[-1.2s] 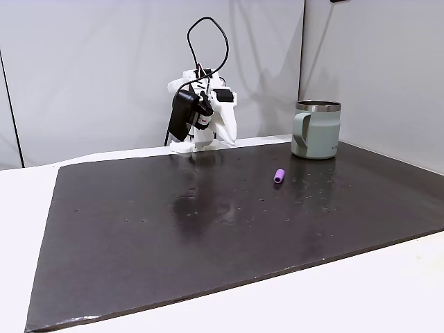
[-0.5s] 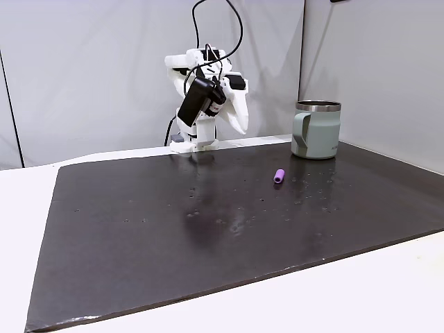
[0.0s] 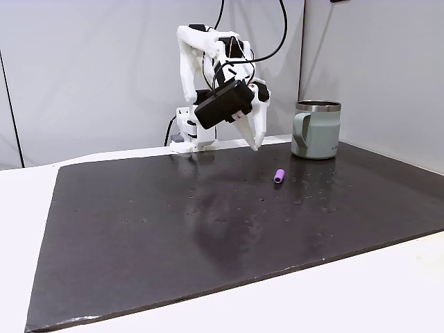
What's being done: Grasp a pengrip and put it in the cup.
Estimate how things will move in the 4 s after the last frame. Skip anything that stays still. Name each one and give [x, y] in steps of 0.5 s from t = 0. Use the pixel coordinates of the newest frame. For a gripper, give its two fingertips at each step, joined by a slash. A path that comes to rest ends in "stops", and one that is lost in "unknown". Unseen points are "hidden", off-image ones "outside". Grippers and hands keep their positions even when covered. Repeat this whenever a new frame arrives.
purple pen grip: [279, 176] [279, 176] [279, 176] [275, 174] [272, 172] [280, 156] [295, 130] [311, 105] hidden
white robot gripper: [255, 151]/[258, 147] [257, 166]/[261, 164] [261, 170]/[280, 166] [264, 171]/[278, 169] [267, 173]/[275, 171] [277, 158]/[283, 156] [293, 133]/[299, 129] [308, 107]/[315, 102] [315, 97]/[334, 87]

